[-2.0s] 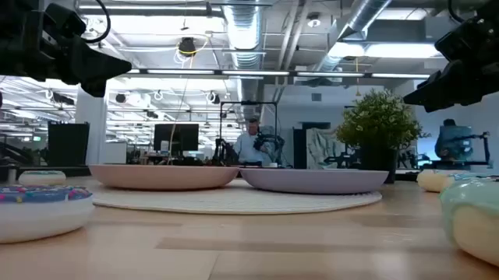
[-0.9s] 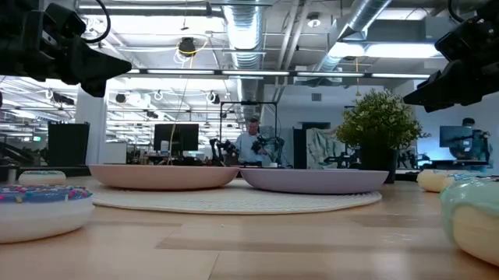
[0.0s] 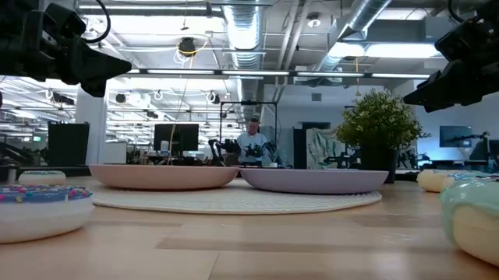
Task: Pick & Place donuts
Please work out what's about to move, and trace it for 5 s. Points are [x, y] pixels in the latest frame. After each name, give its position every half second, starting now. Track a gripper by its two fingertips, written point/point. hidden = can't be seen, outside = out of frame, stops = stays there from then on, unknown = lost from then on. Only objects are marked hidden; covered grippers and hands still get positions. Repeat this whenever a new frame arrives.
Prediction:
robot's right gripper: [405, 103]/[405, 103] [404, 102]/[404, 102] [401, 94]/[401, 94] [399, 85]/[399, 85] [384, 71]/[384, 71] [371, 66]/[371, 66] [406, 77]/[407, 78] [450, 123]/[459, 123] [454, 165]/[467, 163] [453, 184]/[466, 183] [458, 192]/[467, 190]

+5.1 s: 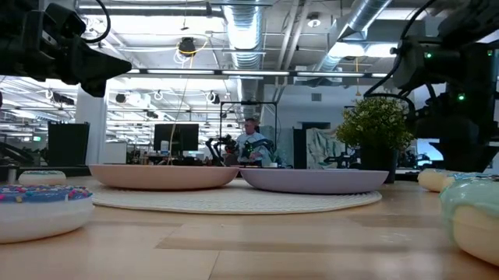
cream donut with drizzled icing: [447, 180] [412, 138] [321, 96] [287, 142] [283, 164] [282, 169] stops
robot's left gripper: [131, 68]/[131, 68] [131, 68]/[131, 68] [131, 68]/[131, 68] [131, 68]/[131, 68] [131, 68]/[131, 68] [131, 68]/[131, 68] [131, 68]/[131, 68] [131, 68]/[131, 68] [131, 68]/[131, 68] [133, 69]/[133, 68] [143, 85]/[143, 85]
robot's right gripper: [458, 190]/[467, 189] [408, 145]/[415, 149] [317, 107]/[322, 114] [287, 149]/[294, 152] [286, 172]/[292, 173] [283, 171]/[292, 173] [284, 147]/[296, 152] [324, 82]/[327, 91] [392, 110]/[392, 118] [419, 166]/[418, 170] [406, 138]/[405, 138]

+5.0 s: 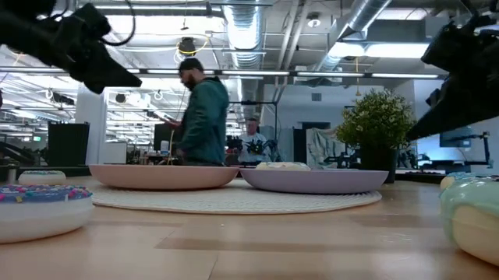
white donut with teal icing: [42, 179] [42, 179] [42, 179] [42, 179] [42, 179] [41, 179] [41, 179] [37, 177] [53, 161] [148, 122] [175, 164]
robot's left gripper: [143, 85]/[143, 85] [133, 96]/[133, 94] [55, 146]/[63, 149] [39, 168]/[59, 168] [34, 179]/[53, 183] [37, 180]/[52, 188] [32, 181]/[48, 188] [31, 183]/[42, 187] [41, 166]/[51, 171] [172, 115]/[182, 109] [181, 171]/[190, 171]

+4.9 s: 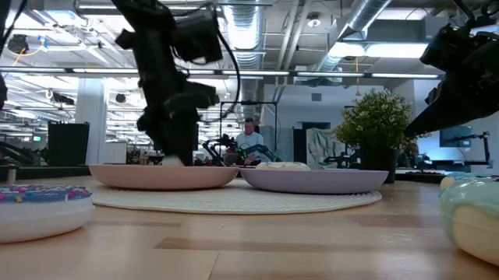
robot's left gripper: [180, 168]/[190, 167] [180, 172]/[190, 172] [178, 170]/[190, 172] [174, 104]/[182, 98] [135, 104]/[135, 104] [123, 129]/[123, 129] [143, 103]/[143, 103] [162, 38]/[162, 38] outside [134, 87]/[96, 62] [98, 166]/[5, 171]
robot's right gripper: [404, 135]/[404, 135] [403, 136]/[403, 136] [403, 136]/[403, 136] [402, 134]/[402, 134] [401, 132]/[401, 132] [397, 126]/[397, 126] [375, 118]/[375, 118] [371, 121]/[371, 121] [378, 129]/[378, 129] [384, 145]/[384, 145] [385, 146]/[385, 146]

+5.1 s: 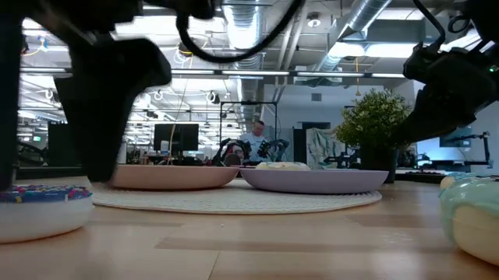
blue iced donut with sprinkles: [33, 213] [35, 213] [46, 207] [180, 110] [205, 119] [202, 156] hidden hidden hidden hidden hidden
robot's left gripper: [100, 185]/outside [80, 228]/outside [68, 225]/outside [203, 112]/[189, 109] [189, 161]/[181, 168] [199, 180]/[193, 185] [200, 175]/[194, 179] [219, 168]/[215, 171] [223, 167]/[220, 172] [207, 134]/[202, 134] [172, 79]/[168, 71]

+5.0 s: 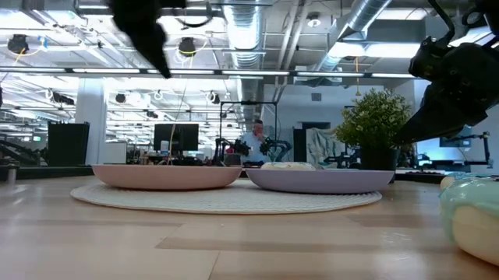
golden yellow donut: hidden hidden hidden hidden hidden hidden hidden hidden hidden [330, 152] [328, 138]
robot's left gripper: [172, 79]/[168, 71] [148, 107]/[143, 96] [148, 89]/[144, 80] [144, 97]/[139, 89] stops
robot's right gripper: [393, 144]/[393, 144] [384, 143]/[384, 143] [312, 66]/[314, 67] [290, 105]/[303, 109] [305, 152]/[321, 148] [316, 162]/[334, 158] [323, 170]/[341, 166] [324, 174]/[338, 170] [327, 170]/[333, 169] [314, 136]/[319, 136] [329, 136]/[334, 136]

